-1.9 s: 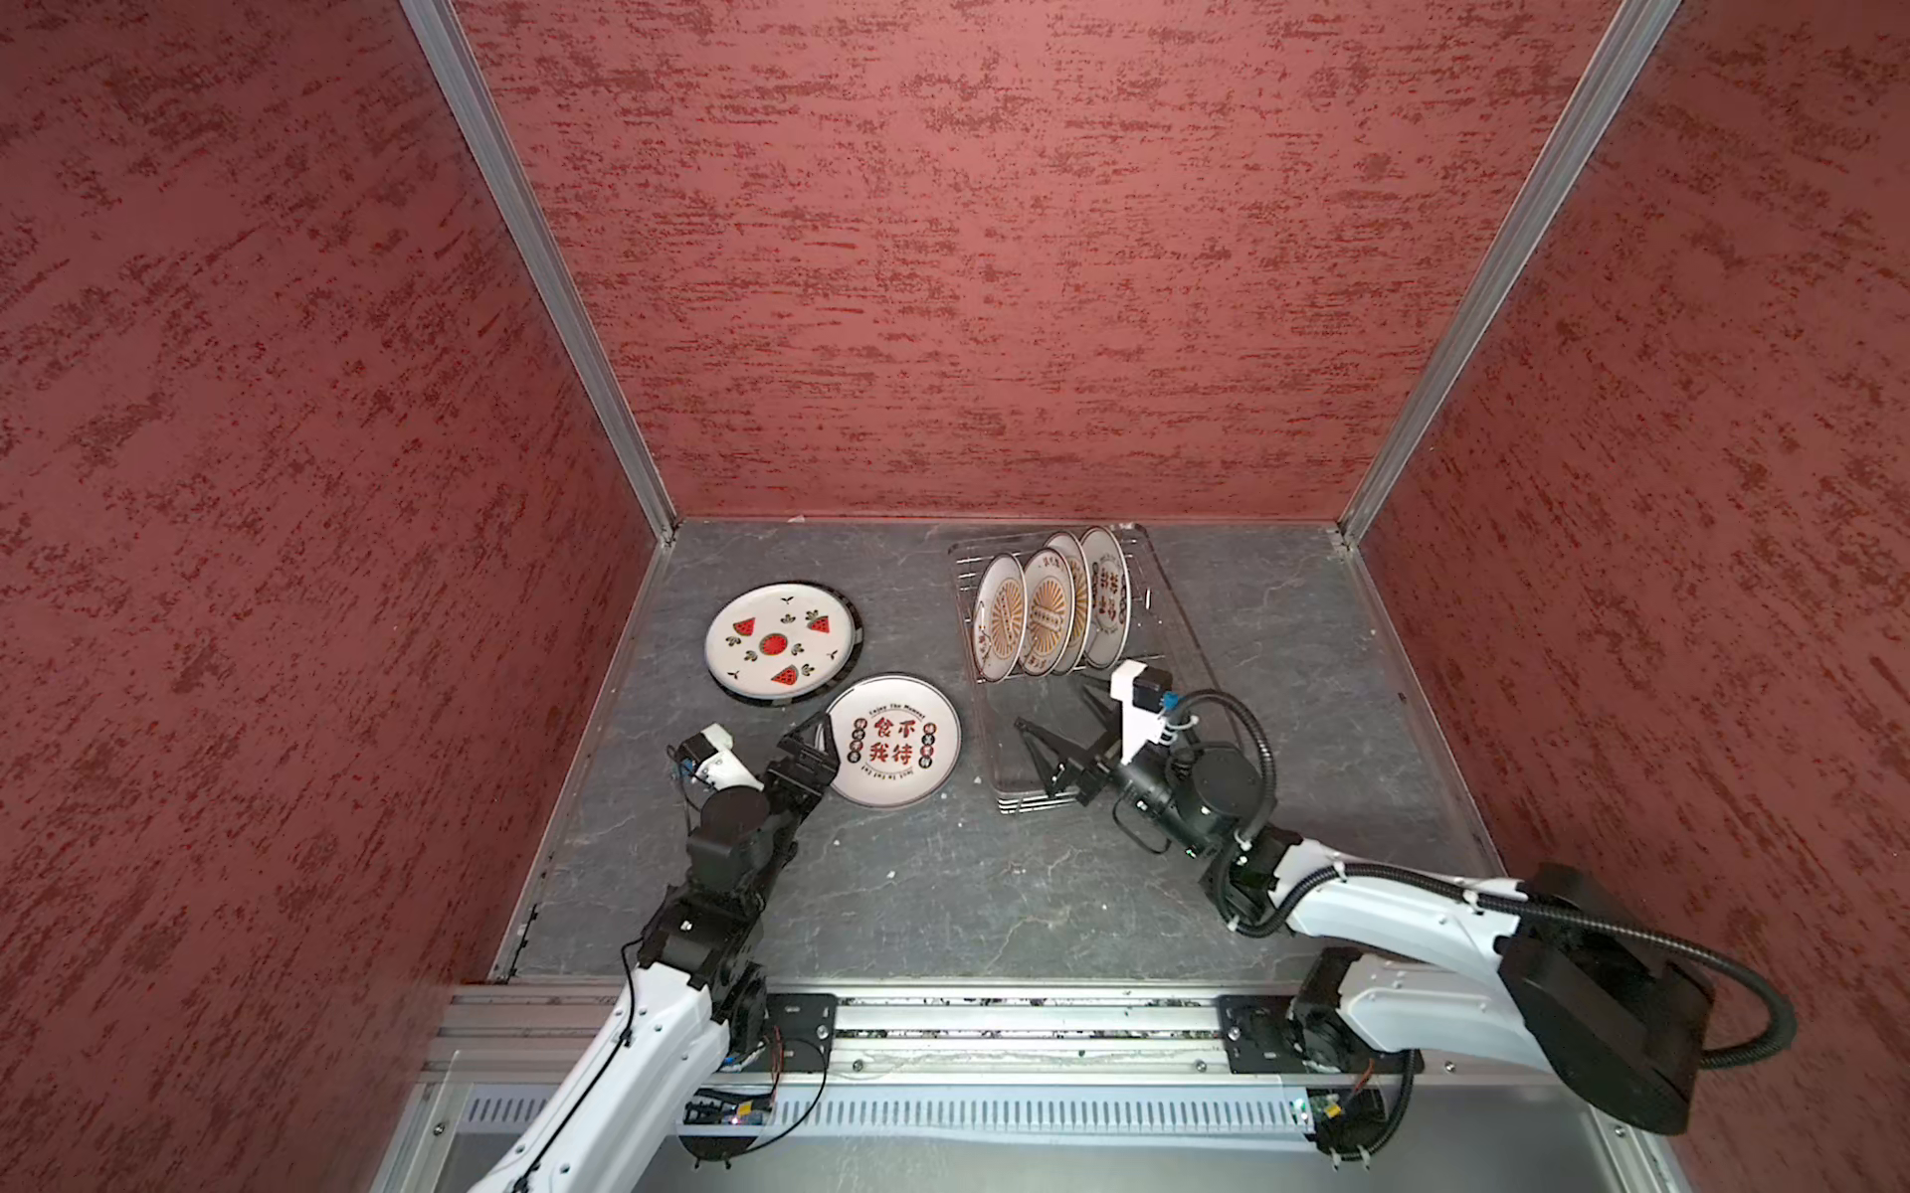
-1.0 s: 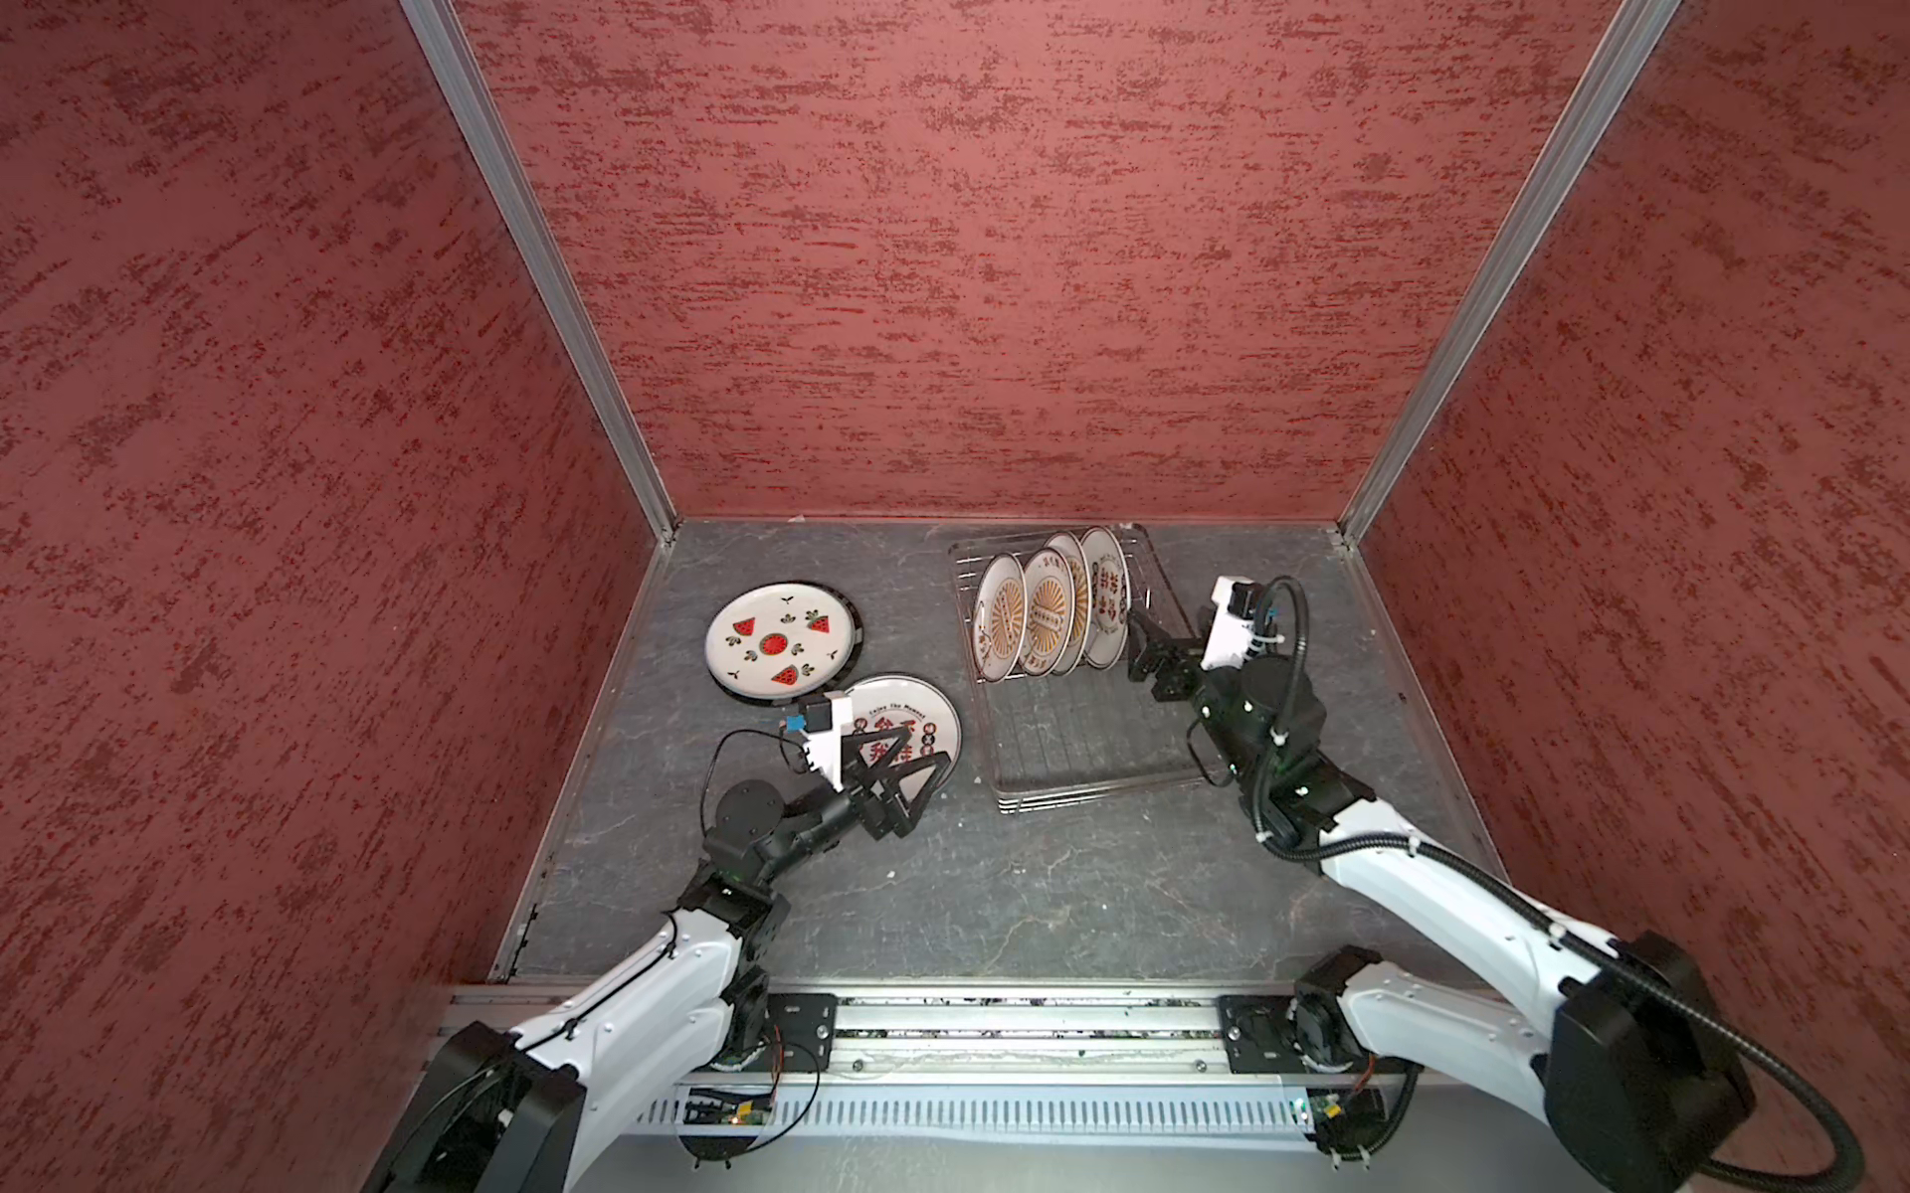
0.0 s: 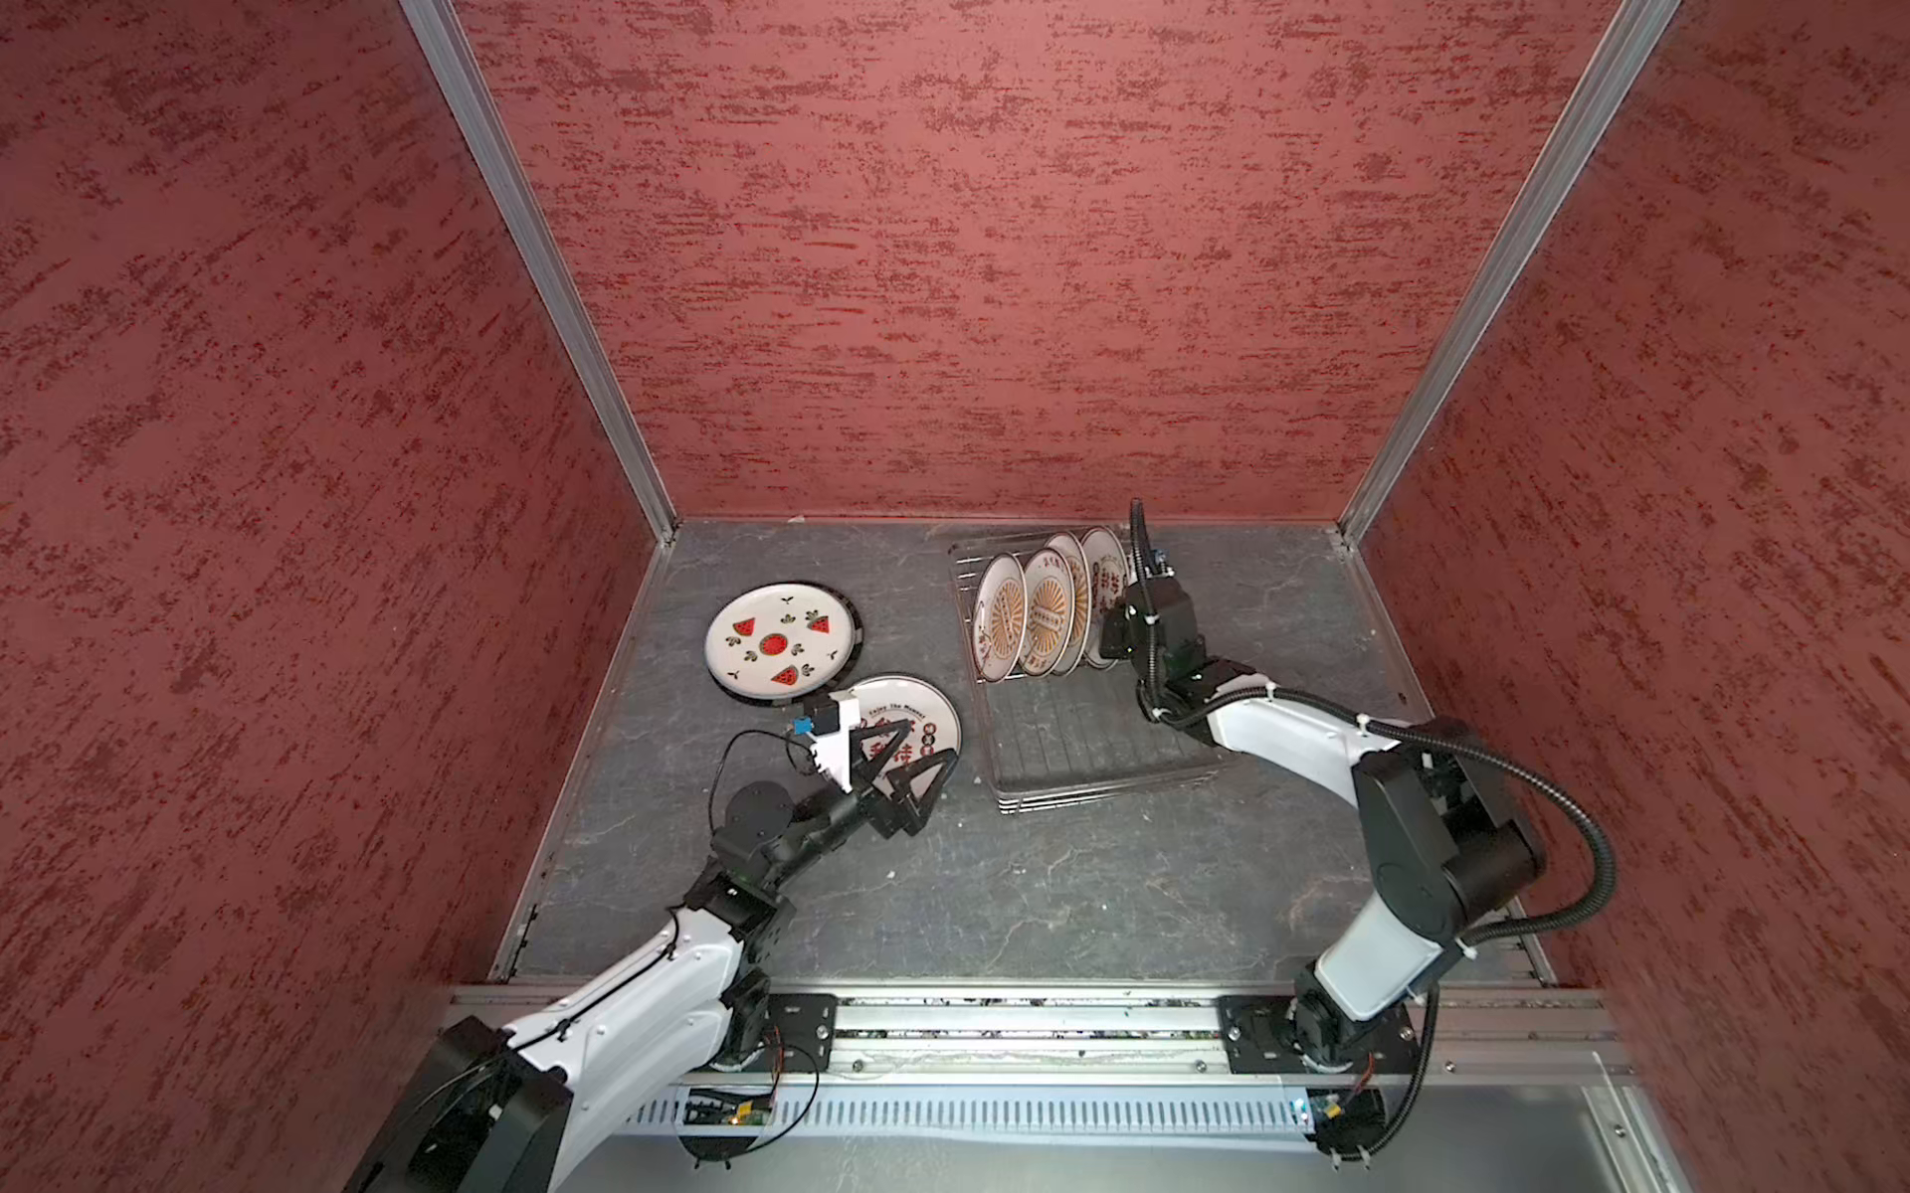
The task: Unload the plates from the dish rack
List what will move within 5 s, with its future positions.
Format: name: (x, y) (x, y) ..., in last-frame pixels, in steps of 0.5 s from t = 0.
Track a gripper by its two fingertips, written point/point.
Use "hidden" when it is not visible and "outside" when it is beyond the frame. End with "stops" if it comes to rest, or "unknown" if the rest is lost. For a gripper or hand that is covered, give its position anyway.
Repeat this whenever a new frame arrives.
white plate with red characters: (1104, 596) (1113, 574) (1122, 552) (1164, 573) (1156, 607) (1091, 635) (1034, 667) (987, 697) (964, 707) (947, 706) (919, 704)
robot's left gripper: (911, 724)/(954, 754) (907, 721)/(951, 752) (902, 717)/(946, 749) (903, 718)/(946, 751) (900, 724)/(941, 758) (899, 731)/(937, 762) (896, 737)/(934, 763) (904, 745)/(942, 752) (899, 733)/(906, 732) (902, 739)/(904, 739) (866, 739)/(868, 738)
robot's right gripper: (1117, 602)/(1131, 602) (1125, 594)/(1131, 594) (1152, 569)/(1159, 569) (1217, 612)/(1224, 613) (1199, 623)/(1205, 623) (1130, 648)/(1132, 647) (1086, 665)/(1088, 665) (1028, 698)/(1030, 698) (1009, 697)/(1011, 696) (1000, 699)/(1004, 697) (984, 701)/(1010, 682)

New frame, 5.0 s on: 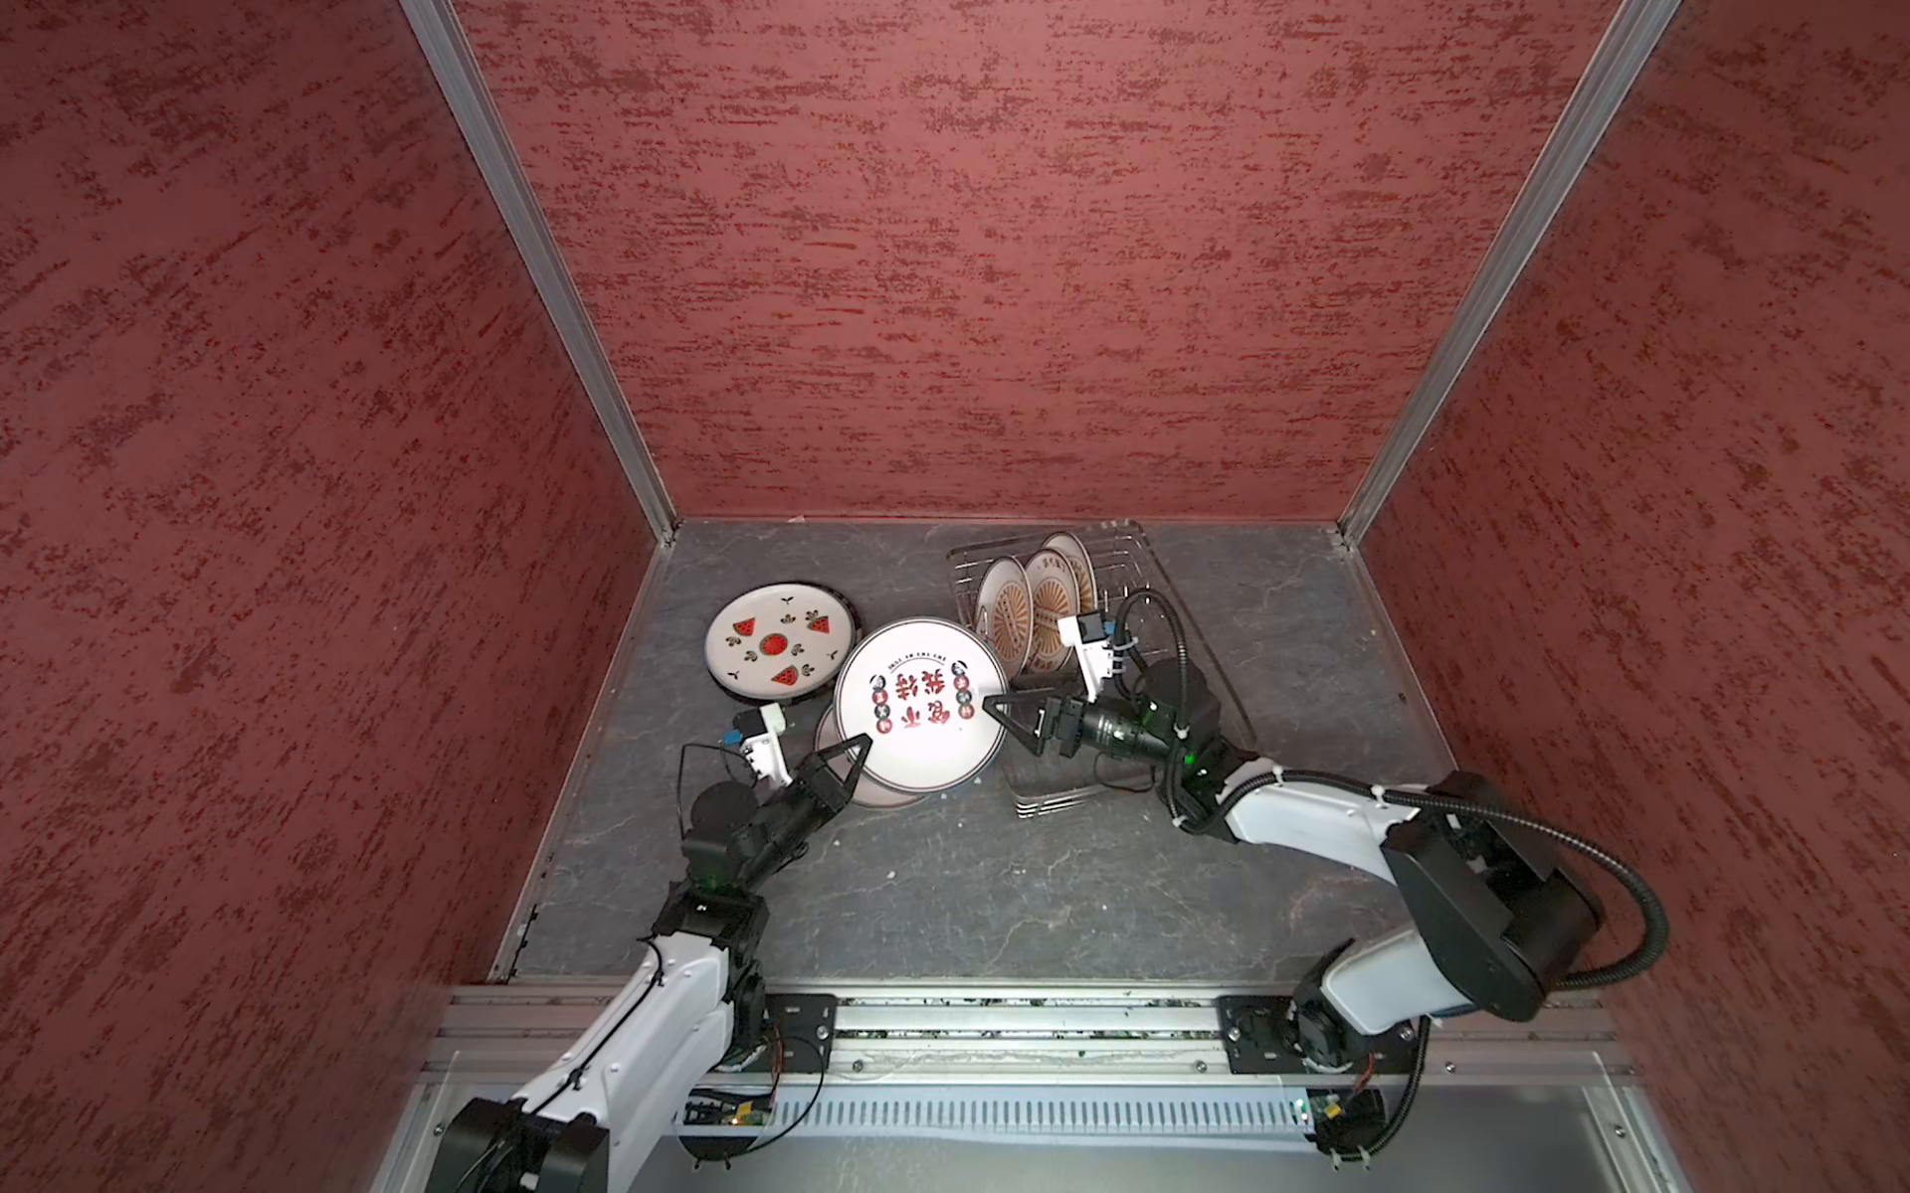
white plate with red characters: (919, 704) (879, 711) (879, 734) (883, 735) (895, 731) stops
robot's left gripper: (866, 739)/(868, 738) (829, 751)/(829, 749) (837, 781)/(838, 778) (841, 775)/(842, 772) (855, 775)/(858, 768) (841, 776)/(855, 745) (831, 780)/(845, 747) (817, 769)/(848, 720) (879, 734)/(918, 744) (934, 742)/(972, 762) (935, 733)/(976, 763)
robot's right gripper: (984, 701)/(1010, 682) (984, 704)/(1024, 674) (931, 724)/(982, 684) (927, 741)/(977, 698) (925, 743)/(976, 699) (925, 741)/(976, 696) (926, 741)/(977, 696) (958, 728)/(1015, 686) (1077, 666)/(1145, 658) (1111, 591)/(1166, 592) (1096, 597)/(1122, 596)

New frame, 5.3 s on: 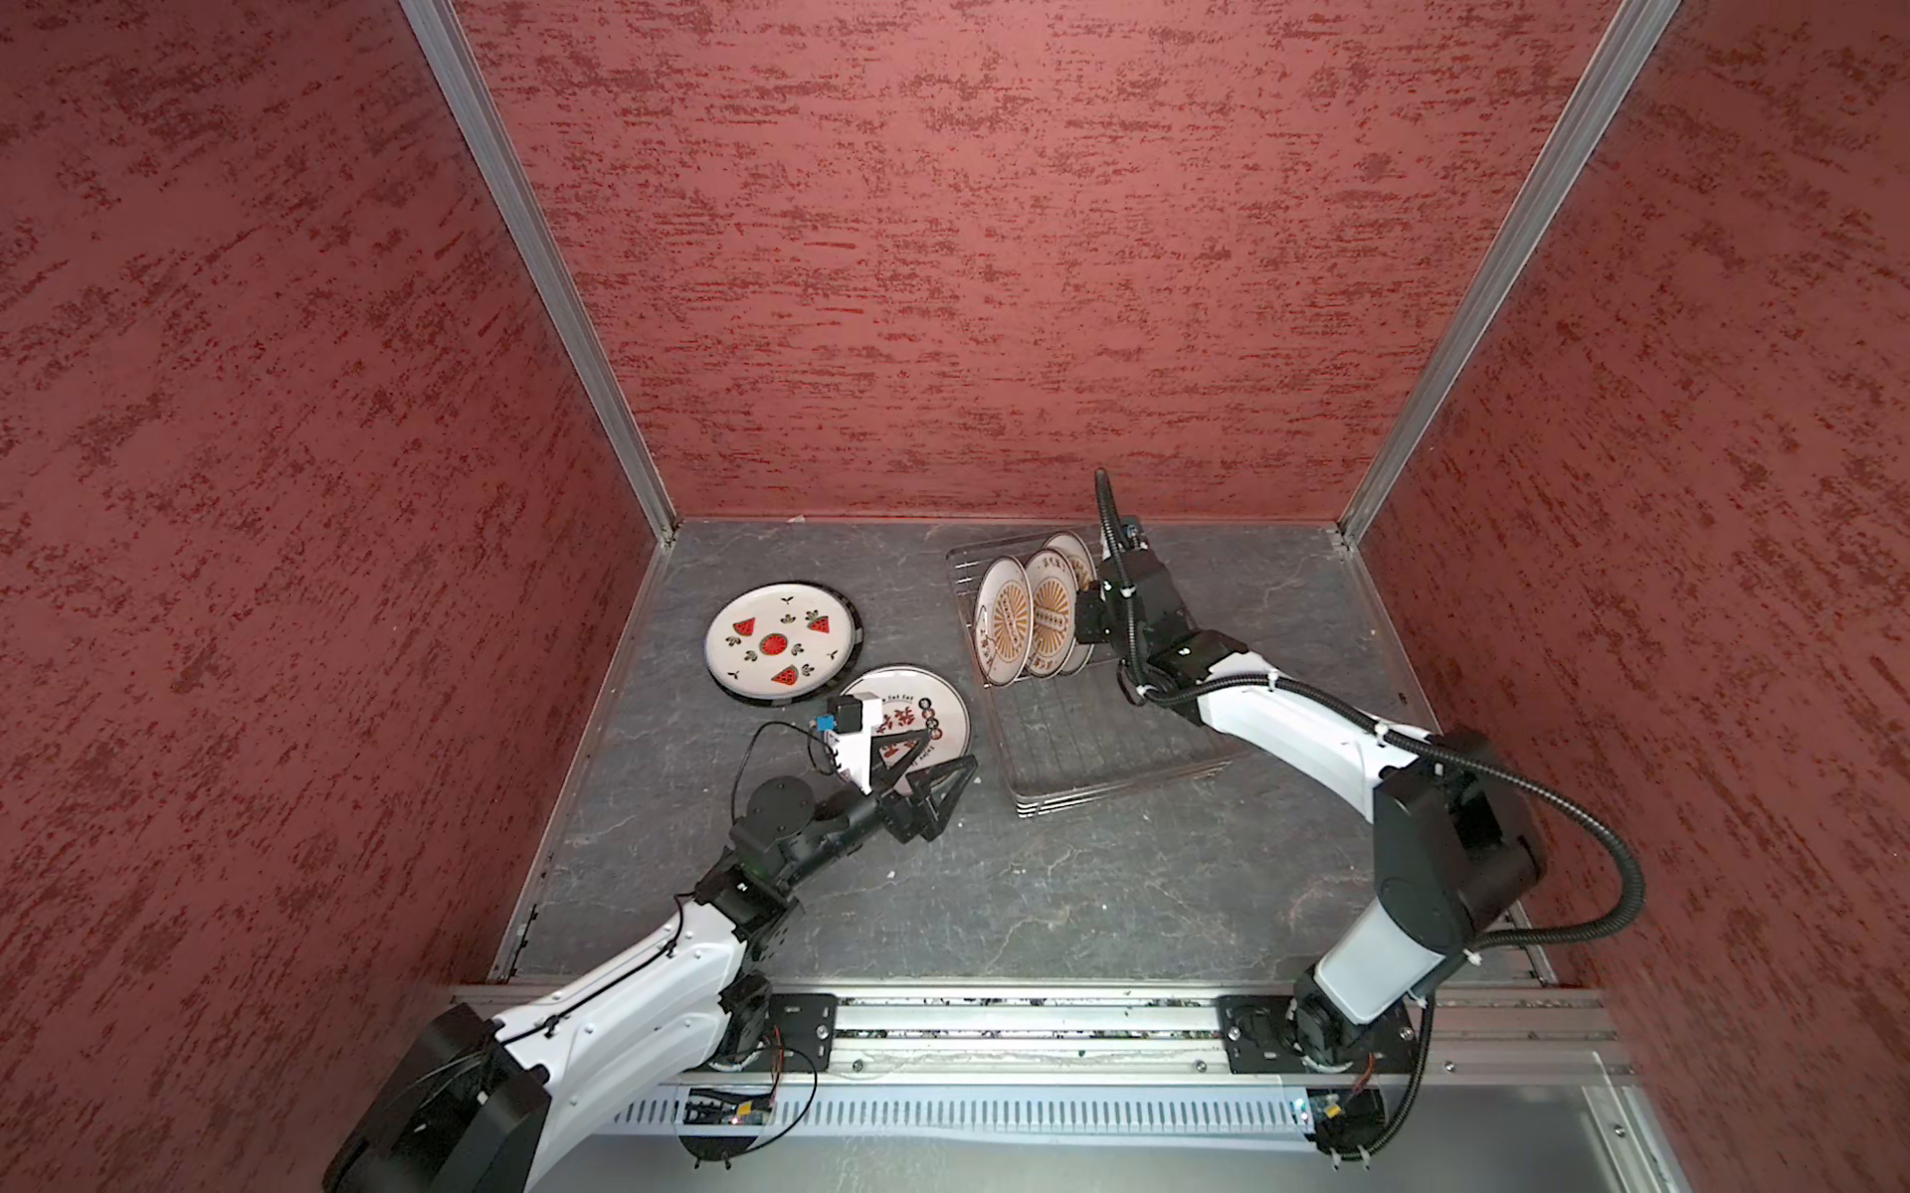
orange sunburst plate: (1071, 602) (1071, 602) (1071, 602) (1069, 580) (1113, 579) (1161, 579) (1104, 634) (1047, 689) (1003, 725) (994, 725) (989, 718)
robot's left gripper: (931, 734)/(974, 761) (930, 735)/(974, 760) (913, 724)/(958, 749) (911, 726)/(957, 749) (909, 726)/(956, 749) (908, 727)/(955, 749) (909, 728)/(956, 750) (918, 729)/(958, 754) (925, 737)/(943, 750) stops
robot's right gripper: (1094, 585)/(1109, 585) (1091, 588)/(1104, 587) (1095, 586)/(1101, 586) (1096, 563)/(1102, 562) (1133, 549)/(1140, 548) (1202, 583)/(1209, 583) (1196, 635)/(1201, 635) (1106, 680)/(1110, 678) (1056, 706)/(1058, 704) (1049, 703)/(1051, 700) (1043, 696)/(1046, 694)

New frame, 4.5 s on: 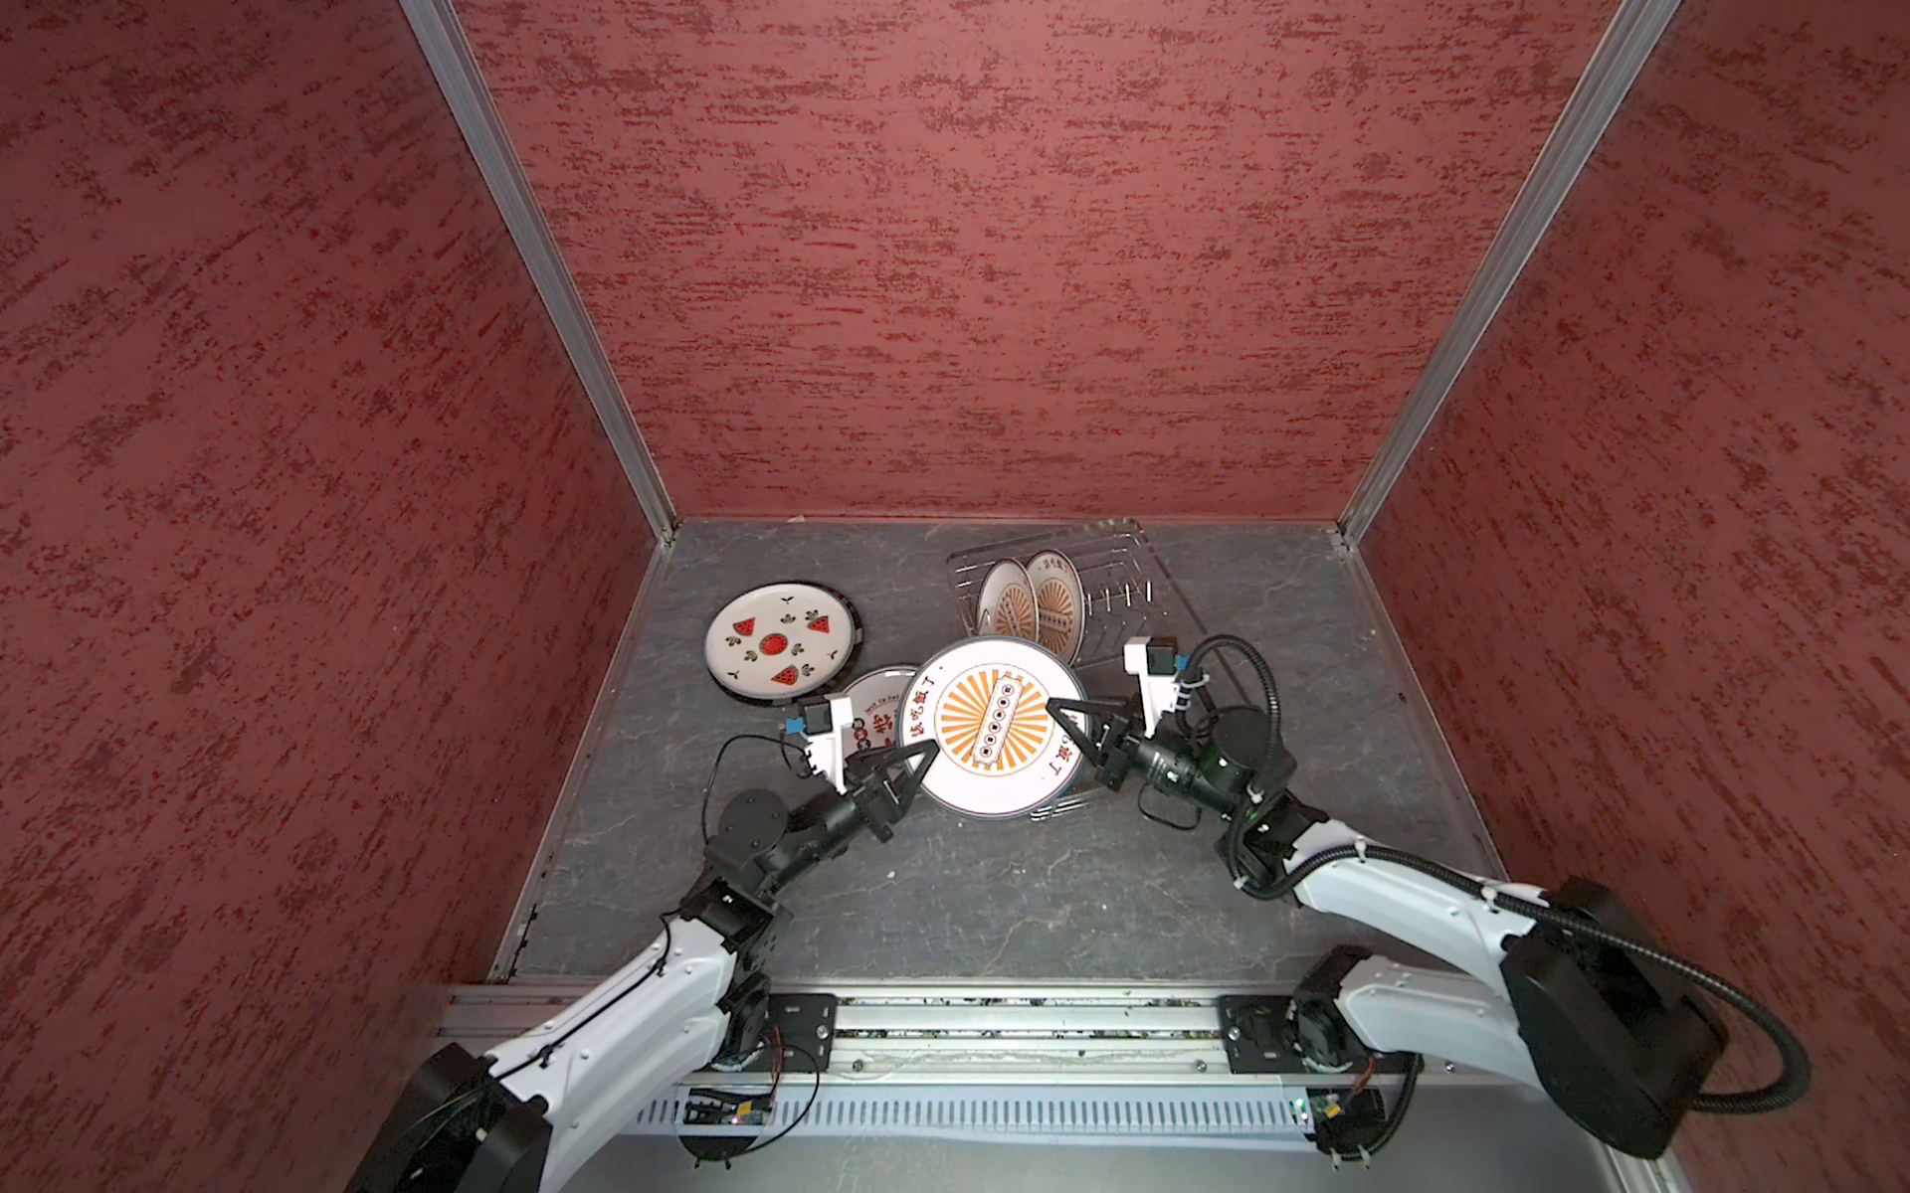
orange sunburst plate: (994, 725) (989, 718) (978, 716) (942, 707) (895, 709) (888, 729) stops
robot's left gripper: (931, 743)/(936, 746) (934, 745)/(936, 746) (926, 745)/(928, 745) (890, 738)/(892, 737) (850, 752)/(852, 750) (854, 773)/(855, 770) (862, 777)/(864, 774) (860, 775)/(867, 759) (839, 770)/(854, 738) (823, 769)/(838, 738) (815, 775)/(840, 727)
robot's right gripper: (1049, 703)/(1051, 700) (1043, 696)/(1046, 694) (1019, 699)/(1050, 668) (1023, 704)/(1055, 670) (965, 718)/(1010, 673) (924, 734)/(978, 685) (920, 750)/(968, 696) stops

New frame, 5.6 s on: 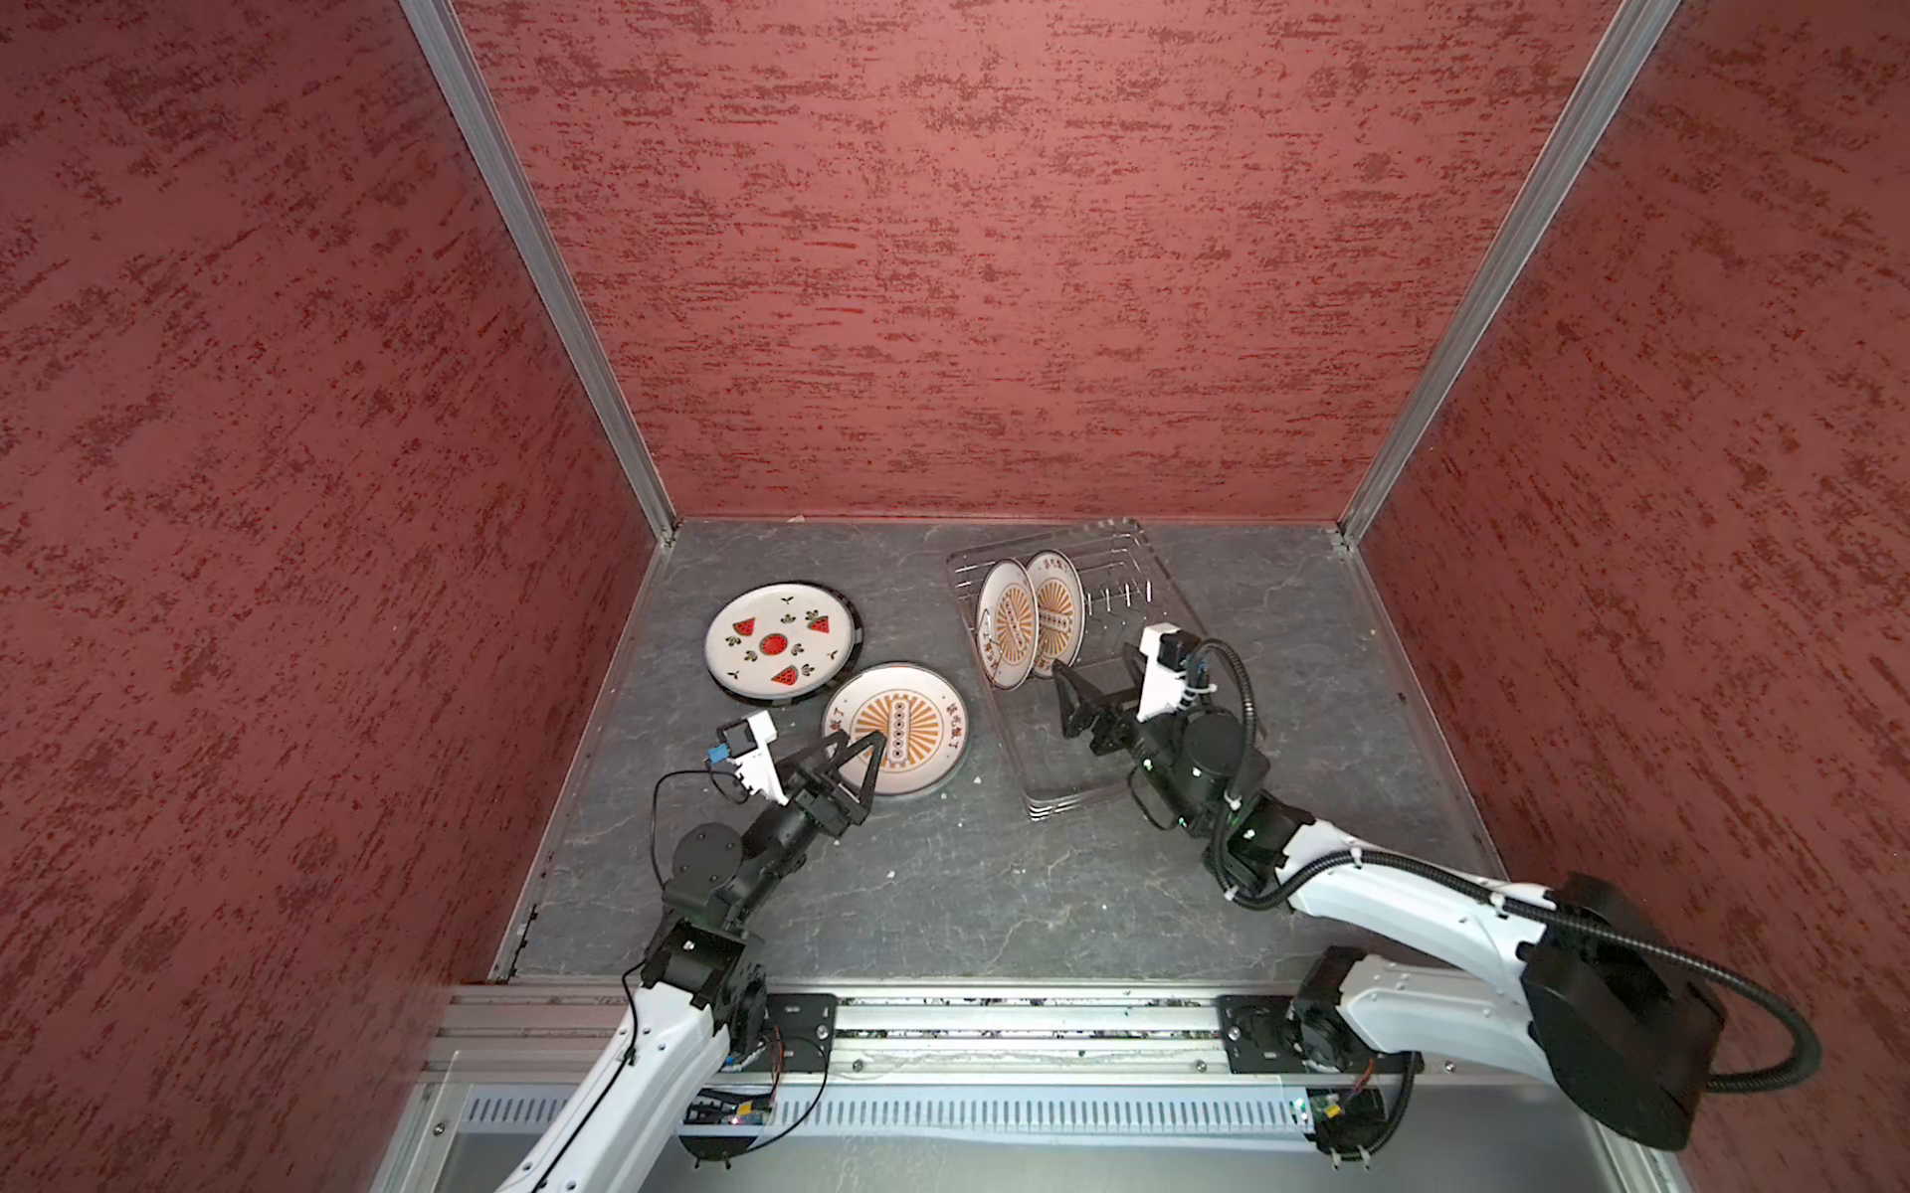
orange sunburst plate: (1054, 614) (1054, 614) (1054, 614) (1054, 614) (1054, 614) (1057, 614) (1068, 598) (1096, 595) (1118, 617) (1111, 652) (1034, 698)
robot's left gripper: (848, 734)/(883, 738) (900, 744)/(930, 773) (911, 747)/(943, 790) (913, 747)/(949, 788) (912, 746)/(950, 786) (917, 746)/(956, 786) stops
robot's right gripper: (1057, 663)/(1123, 649) (1092, 626)/(1153, 627) (1072, 622)/(1102, 624) (1066, 619)/(1084, 621) (1068, 623)/(1083, 624) (1075, 620)/(1082, 621) (1091, 605)/(1096, 605) (1128, 602)/(1133, 603) (1166, 648)/(1171, 648) (1153, 665)/(1156, 664) (1081, 698)/(1082, 695)

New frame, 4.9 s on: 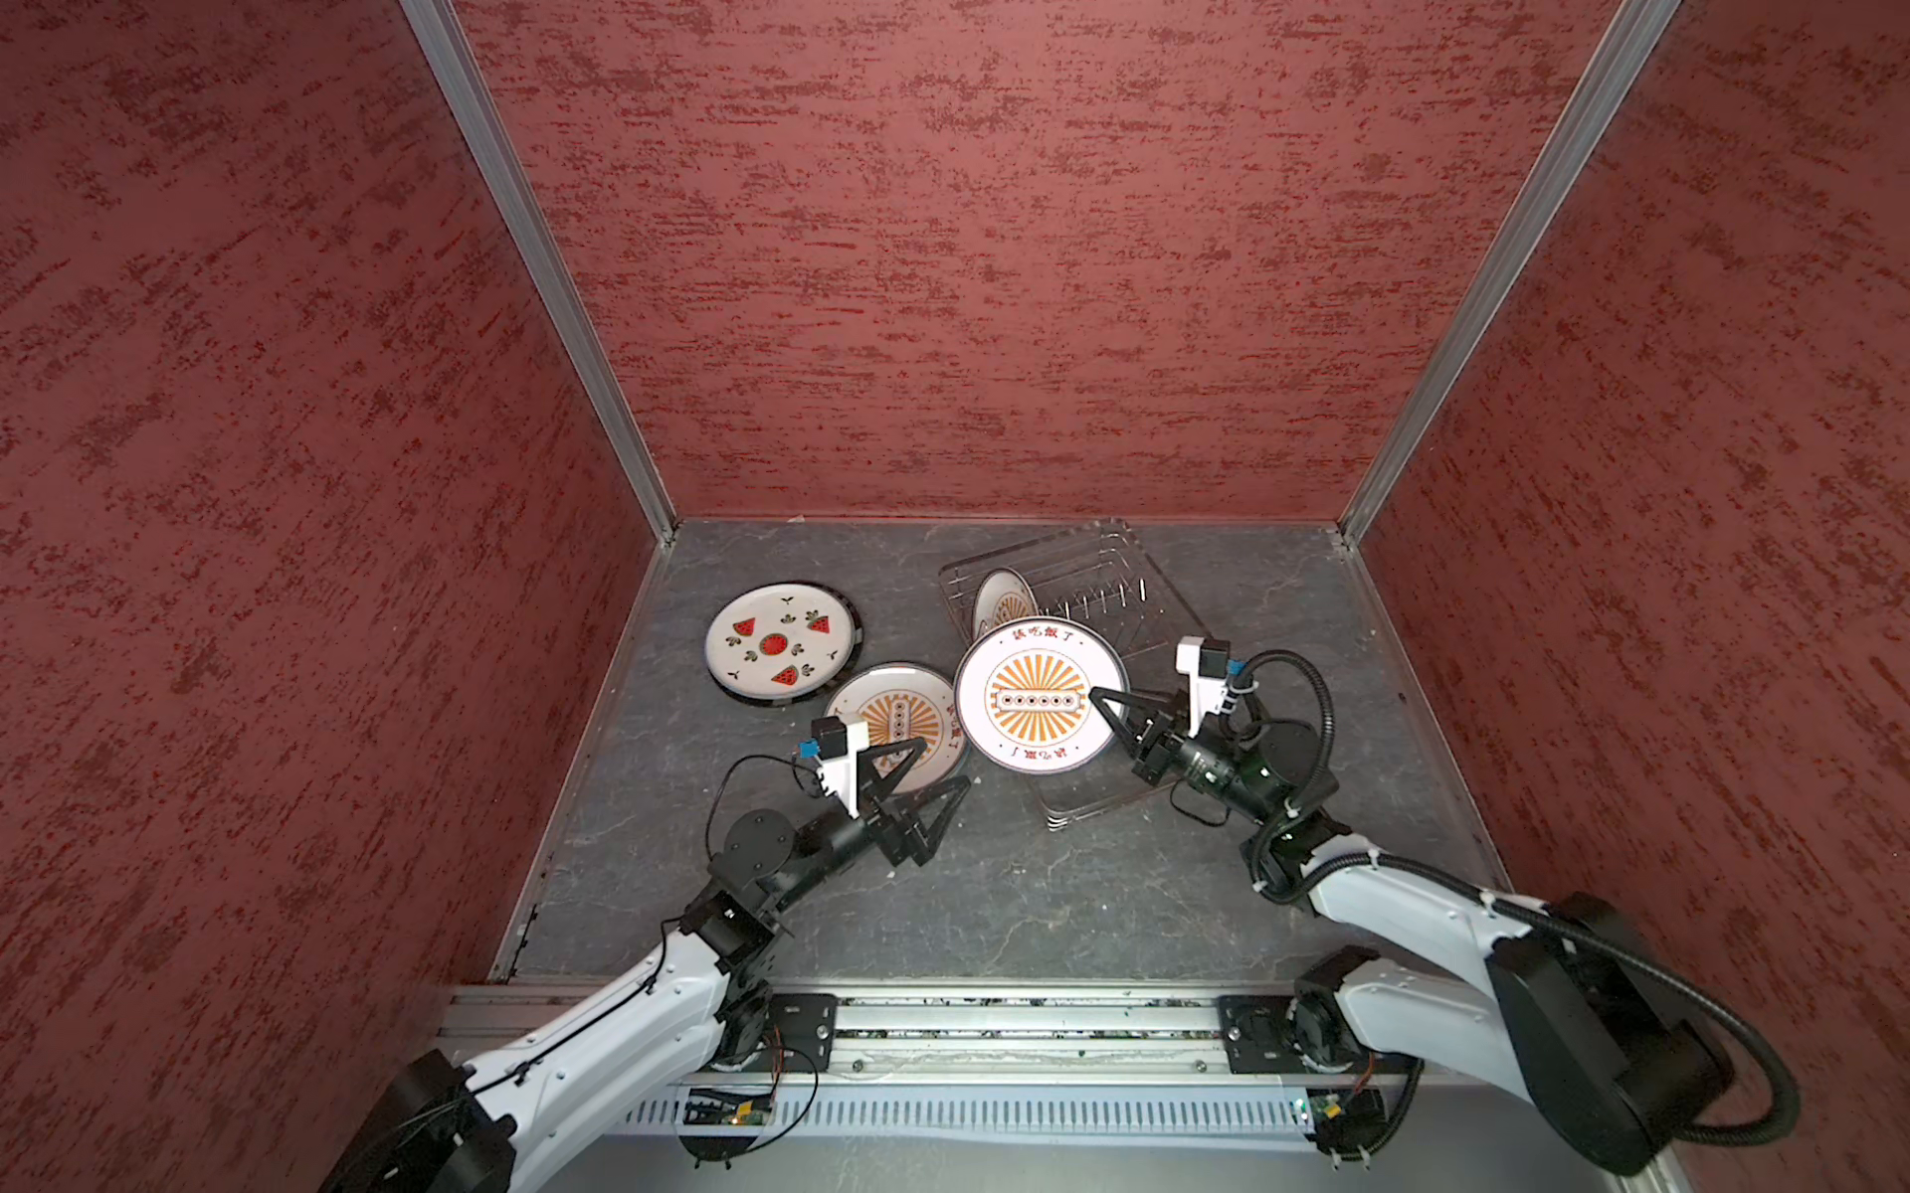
orange sunburst plate: (1042, 695) (1006, 710) (982, 716) (974, 716) (966, 716) (942, 709) (901, 706) (890, 716) (893, 731) stops
robot's left gripper: (926, 742)/(966, 780) (951, 757)/(966, 766) (950, 750)/(954, 752) (932, 751)/(935, 752) (930, 752)/(932, 753) (909, 749)/(911, 749) (874, 751)/(876, 750) (868, 763)/(869, 761) (872, 774)/(874, 772) (874, 768)/(876, 765) (877, 775)/(885, 759)
robot's right gripper: (1092, 691)/(1093, 689) (1054, 697)/(1055, 695) (1033, 700)/(1035, 697) (1025, 696)/(1026, 693) (1020, 691)/(1027, 680) (1018, 699)/(1047, 663) (1017, 698)/(1051, 663) (975, 706)/(1016, 663) (944, 722)/(991, 677) stops

